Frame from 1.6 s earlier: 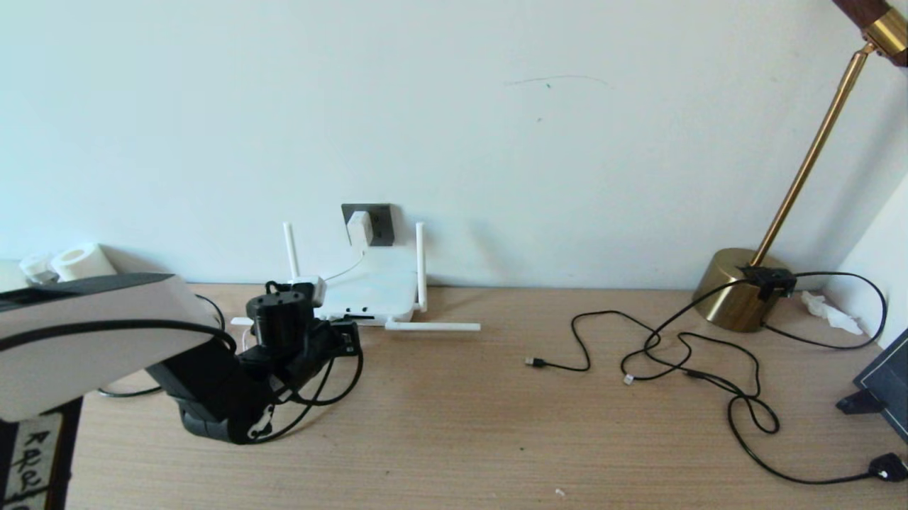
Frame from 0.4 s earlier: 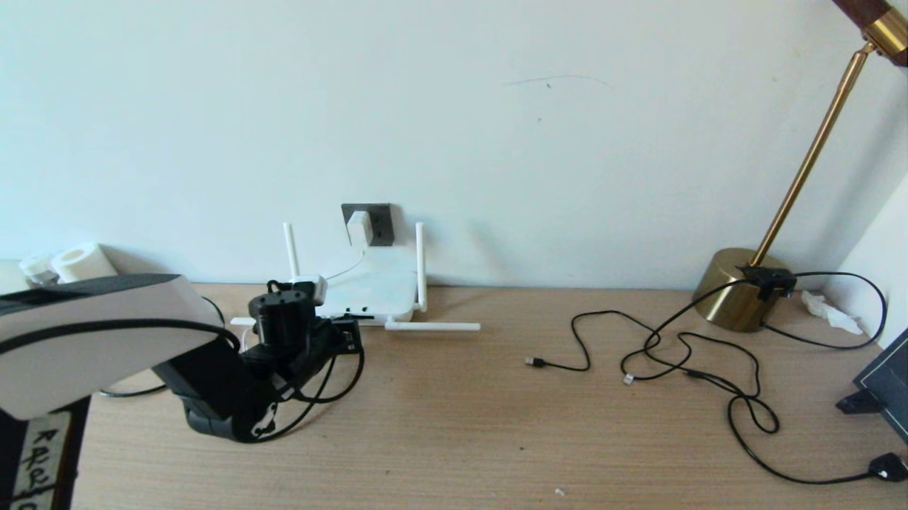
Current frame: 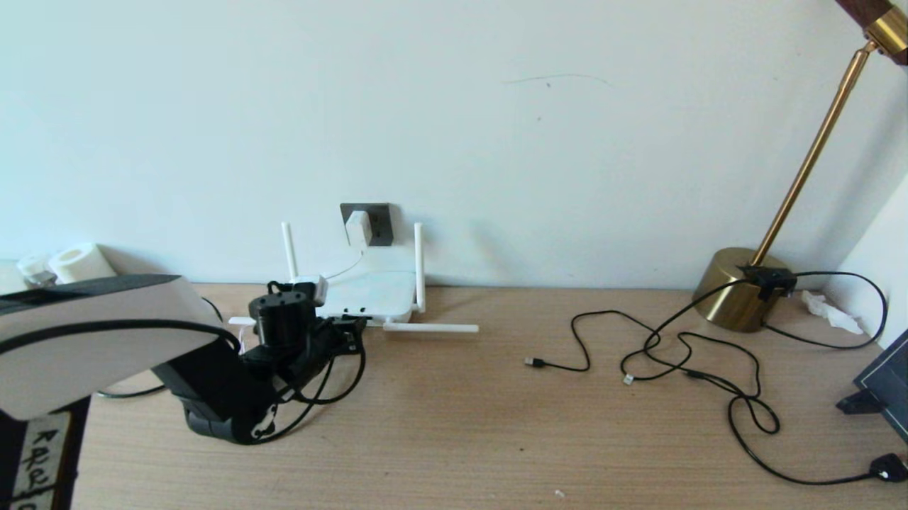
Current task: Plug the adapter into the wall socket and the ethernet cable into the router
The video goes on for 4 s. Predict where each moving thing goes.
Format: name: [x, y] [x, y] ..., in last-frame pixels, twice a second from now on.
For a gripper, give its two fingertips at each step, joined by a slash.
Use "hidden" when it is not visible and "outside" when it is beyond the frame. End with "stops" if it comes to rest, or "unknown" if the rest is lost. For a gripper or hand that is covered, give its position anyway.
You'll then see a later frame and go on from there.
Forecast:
robot's left gripper: [335, 316]/[364, 317] [328, 323]/[371, 324] [327, 326]/[378, 329] [314, 266]/[360, 272] [31, 320]/[35, 319] outside outside stops

